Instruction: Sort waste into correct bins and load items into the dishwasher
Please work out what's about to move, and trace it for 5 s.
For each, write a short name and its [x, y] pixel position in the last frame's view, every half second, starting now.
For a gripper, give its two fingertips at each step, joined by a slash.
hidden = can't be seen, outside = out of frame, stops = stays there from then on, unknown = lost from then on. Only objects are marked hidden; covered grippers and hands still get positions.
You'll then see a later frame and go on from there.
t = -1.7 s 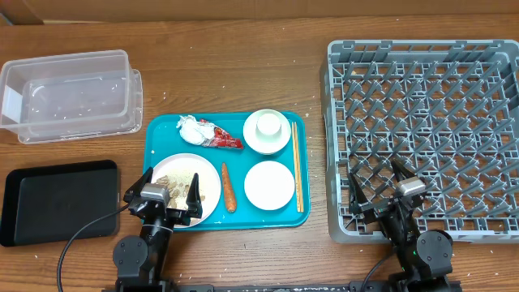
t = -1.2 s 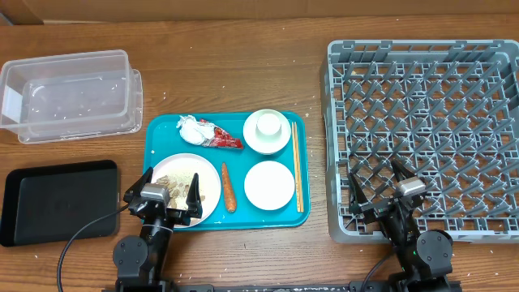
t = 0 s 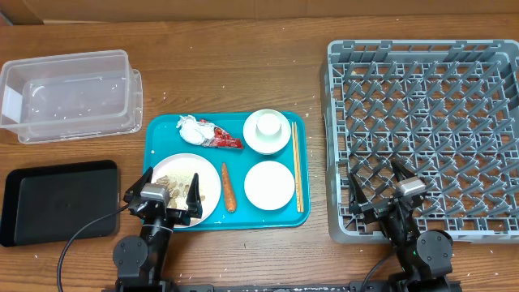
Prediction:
robot's right gripper: [351, 174]/[391, 161] [351, 174]/[391, 161] [351, 174]/[391, 161] [341, 184]/[378, 158] [341, 212]/[368, 170] [345, 138]/[375, 108] [257, 85]/[295, 78] [242, 112]/[277, 106] [251, 112]/[287, 111] [250, 123]/[286, 123] [252, 124]/[288, 126]

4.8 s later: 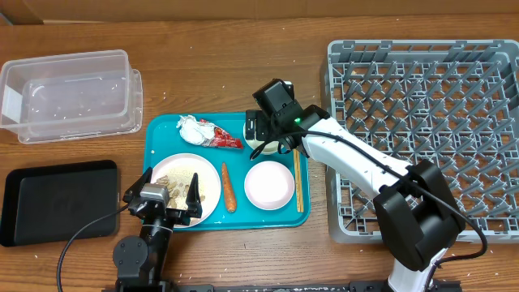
robot's right gripper: [252, 124]/[288, 125] [254, 126]/[288, 127] [250, 130]/[283, 127] [254, 130]/[285, 128] [260, 130]/[283, 128] [315, 65]/[344, 71] [475, 68]/[497, 87] [454, 86]/[485, 111] [402, 74]/[434, 96] [248, 104]/[283, 104] [235, 125]/[260, 122]

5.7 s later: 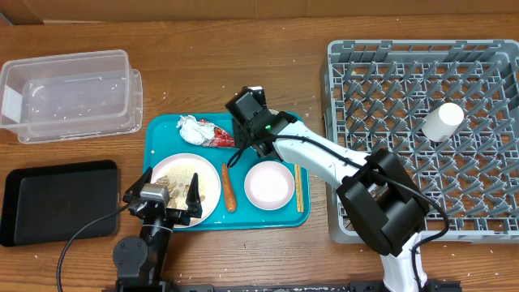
white bowl: [267, 131] [267, 131] [268, 131] [268, 124] [299, 96] [356, 67] [365, 76] [360, 81] [363, 83] [364, 83] [372, 84]
robot's right gripper: [241, 129]/[259, 127] [241, 132]/[256, 131] [246, 133]/[253, 132] [250, 130]/[250, 129] [268, 92]/[268, 92] [362, 61]/[362, 61] [354, 67]/[354, 67] [363, 71]/[364, 71] [363, 68]/[363, 68] [363, 74]/[363, 74] [378, 75]/[379, 78]

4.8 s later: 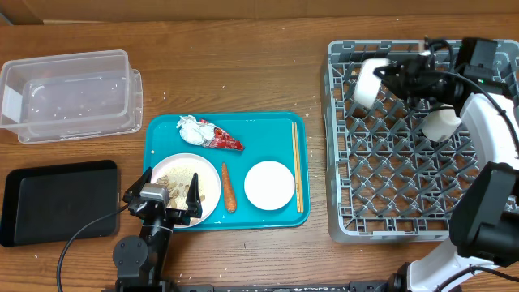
white bowl: [371, 82] [375, 87] [385, 109] [387, 114] [387, 114] [387, 114] [387, 114] [387, 114] [387, 114] hidden [387, 114]
pale pink bowl: [269, 185] [269, 185] [269, 185] [269, 185] [269, 185] [270, 185] [272, 186] [276, 181] [316, 156] [389, 128] [409, 137]
robot's right gripper: [375, 74]/[375, 75] [380, 77]/[381, 80] [401, 86]/[414, 104] [375, 75]/[404, 99] [262, 131]/[298, 139] [241, 169]/[266, 175] [245, 173]/[263, 177] [257, 177]/[258, 177] [280, 156]/[280, 156] [374, 105]/[374, 106] [401, 118]/[401, 118]

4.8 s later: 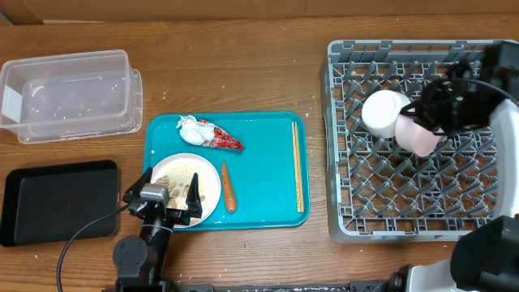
pale pink bowl: [418, 131] [397, 148] [405, 148] [413, 165] [416, 171] stops
robot's right gripper: [402, 112]/[402, 112] [391, 136]/[391, 136] [405, 139]/[405, 142] [431, 144]/[437, 156] [450, 141]/[475, 179] [359, 133]/[393, 148] [285, 151]/[324, 153] [268, 144]/[305, 142] [260, 153]/[295, 149] stops

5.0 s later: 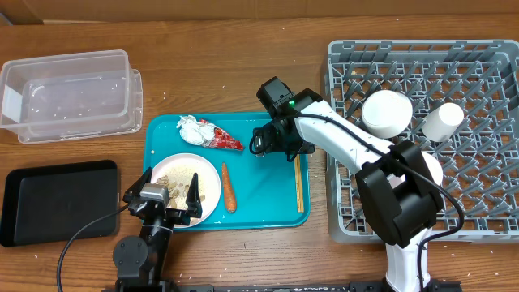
wooden chopstick: [296, 167] [296, 167] [295, 167] [294, 168] [292, 169] [301, 146] [309, 124] [330, 101] [360, 82] hidden hidden
robot's right gripper: [262, 151]/[296, 149] [262, 153]/[297, 152] [262, 156]/[297, 155] [268, 157]/[294, 156] [284, 159]/[294, 159] [290, 160]/[291, 160] [296, 145]/[296, 145] [347, 81]/[347, 81] [356, 74]/[361, 75] [349, 86]/[363, 87] [293, 101]/[328, 102]

